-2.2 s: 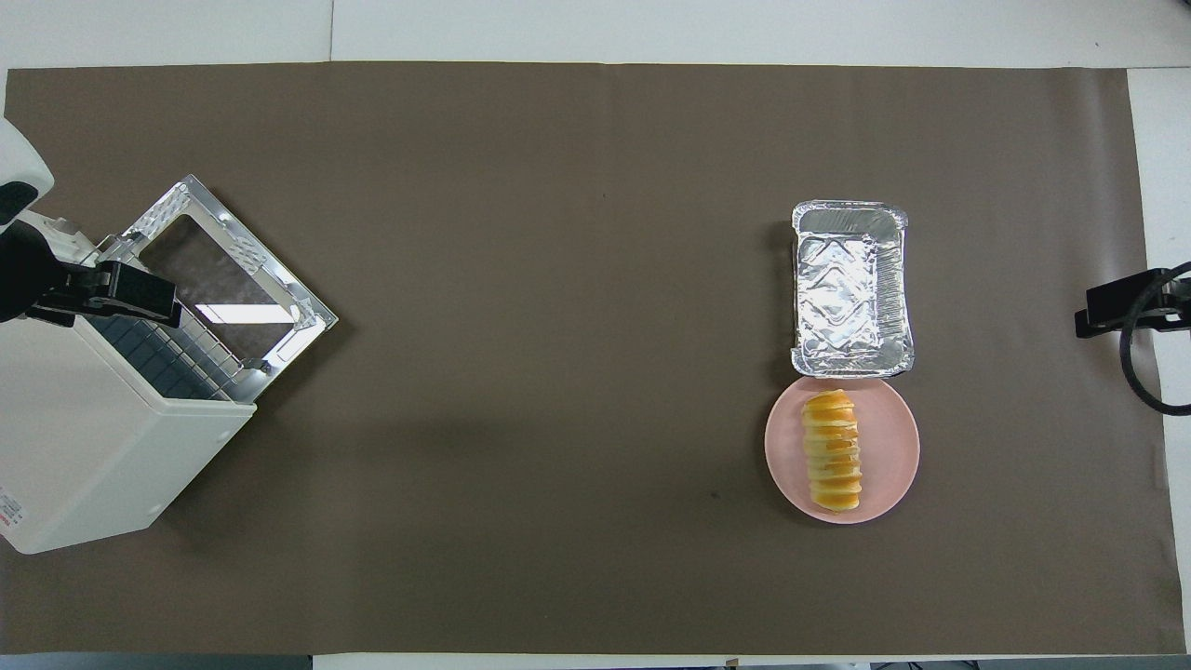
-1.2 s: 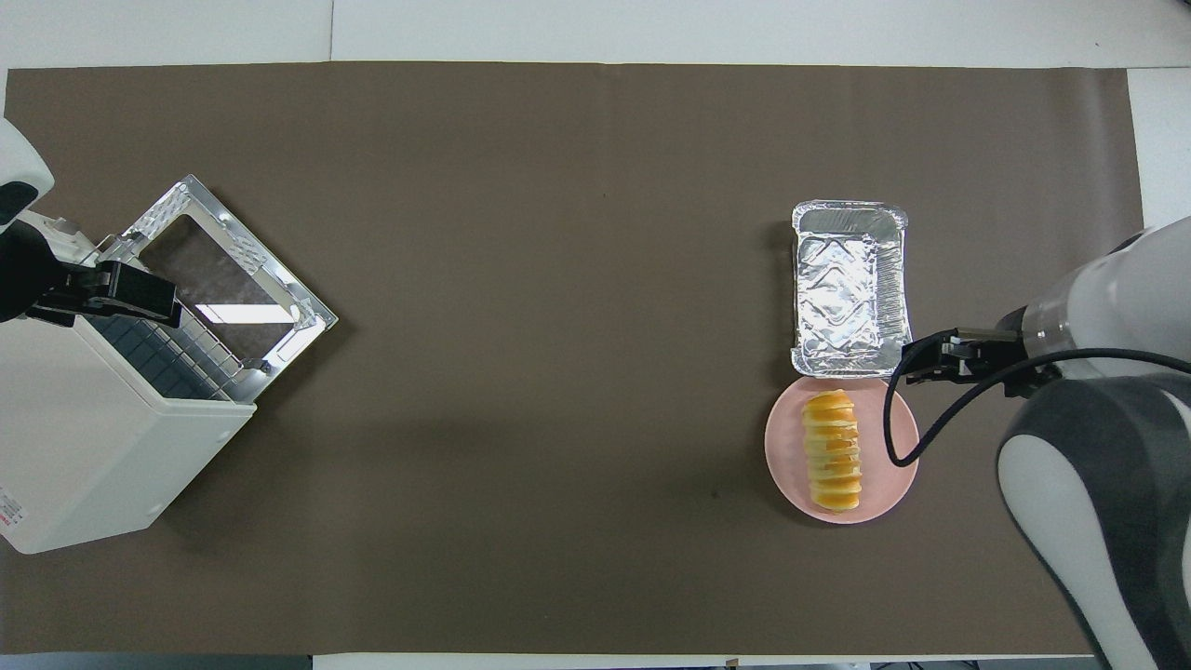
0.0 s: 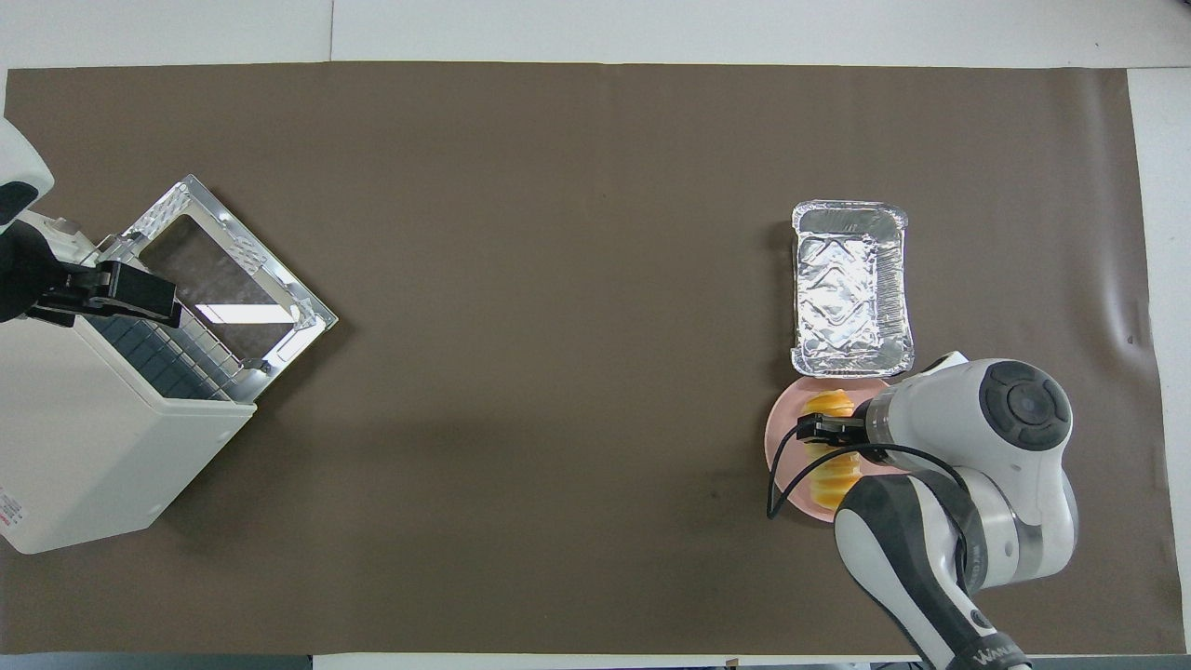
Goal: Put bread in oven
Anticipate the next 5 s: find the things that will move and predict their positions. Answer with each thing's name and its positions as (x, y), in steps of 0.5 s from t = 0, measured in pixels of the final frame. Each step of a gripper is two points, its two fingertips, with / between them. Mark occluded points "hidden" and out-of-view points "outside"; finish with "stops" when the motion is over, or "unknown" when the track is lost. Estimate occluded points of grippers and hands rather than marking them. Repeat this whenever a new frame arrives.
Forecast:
yellow ridged bread loaf: (832, 448) (839, 447) (851, 445) (863, 362) (841, 303) (830, 301) (823, 298) (823, 298) (805, 293) (707, 280) (578, 274)
aluminium foil tray: (850, 289) (850, 289) (850, 289) (850, 289) (850, 289) (850, 288) (847, 287) (847, 287) (827, 281) (723, 266) (591, 263)
robot's right gripper: (865, 444)/(808, 435) (840, 438)/(822, 435) (851, 434)/(844, 433) (865, 349)/(858, 348) (845, 290)/(838, 289) (851, 288)/(828, 287) (936, 276)/(871, 273) (915, 298)/(867, 298) (875, 287)/(874, 287) (787, 265)/(786, 265) (637, 271)/(636, 271)

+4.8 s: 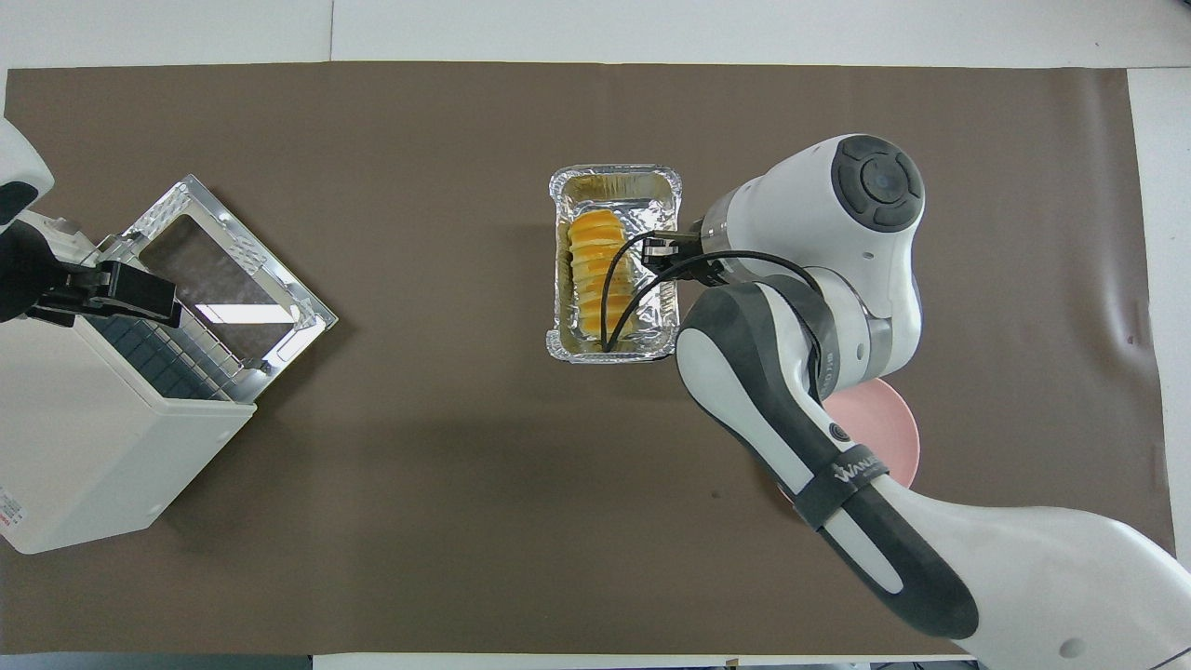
yellow ridged bread loaf: (599, 274) (545, 278) (551, 287) stops
aluminium foil tray: (614, 262) (556, 267) (562, 275) stops
robot's left gripper: (171, 312)/(71, 312) (171, 312)/(71, 312) (171, 312)/(71, 312) (171, 312)/(71, 312) (171, 312)/(71, 312) (200, 302)/(101, 304) (403, 255)/(311, 262) (598, 238)/(520, 252) (650, 284)/(582, 293) (645, 296)/(590, 305) (629, 297)/(607, 302)
robot's right gripper: (670, 273)/(669, 273) (604, 281)/(603, 281) (622, 289)/(598, 285) (790, 255)/(715, 241) (1068, 285)/(976, 281) (1123, 282)/(1028, 277) (1122, 282)/(1028, 278) (1134, 286)/(1038, 282) stops

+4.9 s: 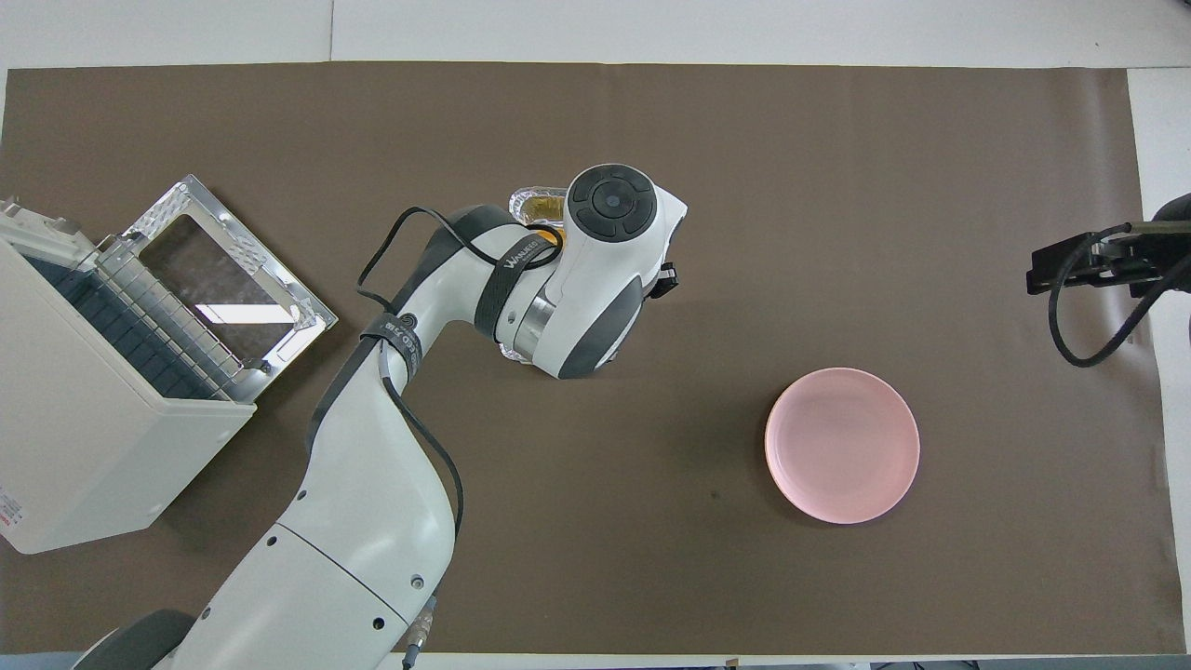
yellow ridged bread loaf: (551, 287) (554, 287) (504, 273) (341, 252) (207, 260) (141, 281) (143, 310) (133, 332) (126, 344) stops
aluminium foil tray: (562, 275) (564, 277) (508, 262) (341, 242) (202, 251) (134, 273) (136, 301) (124, 319) (117, 329) stops
robot's left gripper: (635, 296)/(603, 303) (615, 296)/(614, 296) (570, 275)/(569, 275) (408, 219)/(406, 220) (271, 217)/(270, 218) (195, 235)/(194, 236) (196, 260)/(195, 261) (183, 286)/(182, 287) (173, 310)/(172, 310) (175, 317)/(171, 320) (183, 270)/(123, 302)

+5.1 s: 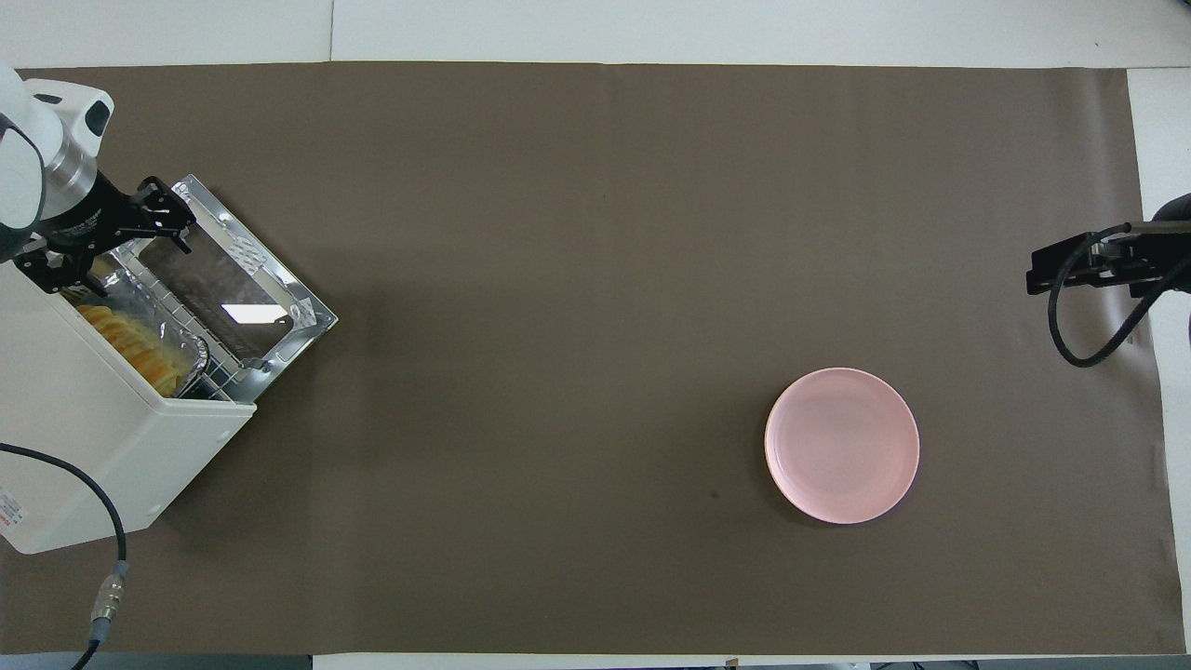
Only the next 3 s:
robot's left gripper: (181, 249)/(105, 288) (133, 255)/(37, 281) (98, 292)/outside (81, 361)/outside (86, 354)/outside (102, 348)/outside (115, 331)/(9, 328)

